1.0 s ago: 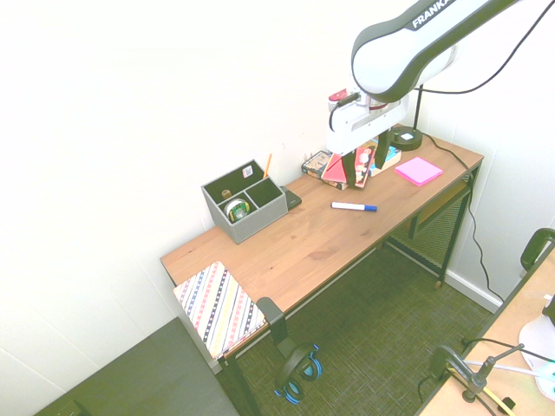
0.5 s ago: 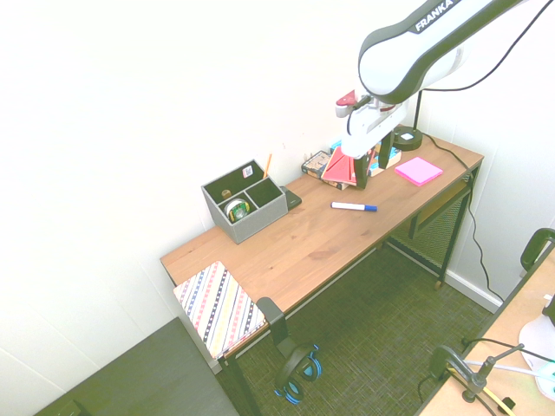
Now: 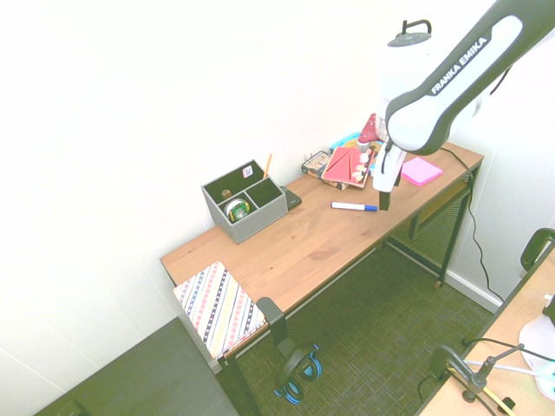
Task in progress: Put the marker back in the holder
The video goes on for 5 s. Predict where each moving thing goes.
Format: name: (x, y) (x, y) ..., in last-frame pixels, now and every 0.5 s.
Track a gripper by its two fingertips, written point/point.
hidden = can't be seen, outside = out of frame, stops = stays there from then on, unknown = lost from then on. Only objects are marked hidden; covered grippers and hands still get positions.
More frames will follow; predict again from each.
white marker with blue cap: (354, 206) (354, 206) (354, 206) (354, 206) (354, 206) (354, 207) (354, 209) (355, 207) (339, 175) (308, 171) (277, 178)
robot gripper: (384, 209)/(395, 185) (385, 220)/(393, 195) (380, 219)/(385, 195) (369, 221)/(373, 197) (366, 222)/(372, 200) (365, 220)/(371, 202) (367, 217)/(370, 208) (369, 213)/(371, 207) (351, 181)/(356, 175) (315, 175)/(322, 172) (277, 179)/(286, 178)

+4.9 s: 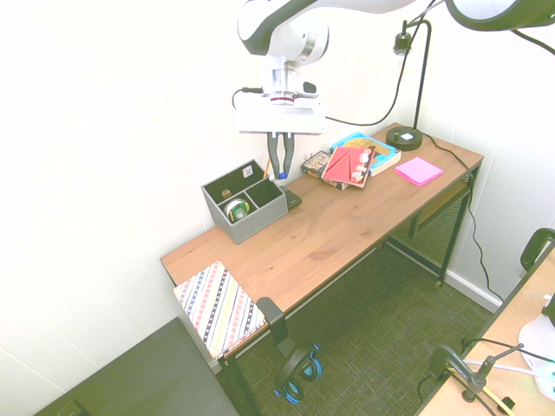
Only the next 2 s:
white marker with blue cap: (277, 177) (274, 182) (270, 188) (266, 196) (260, 207)
robot gripper: (277, 179)/(286, 178) (273, 184)/(282, 183) (269, 189)/(277, 189) (265, 192)/(276, 192) (263, 190)/(282, 192)

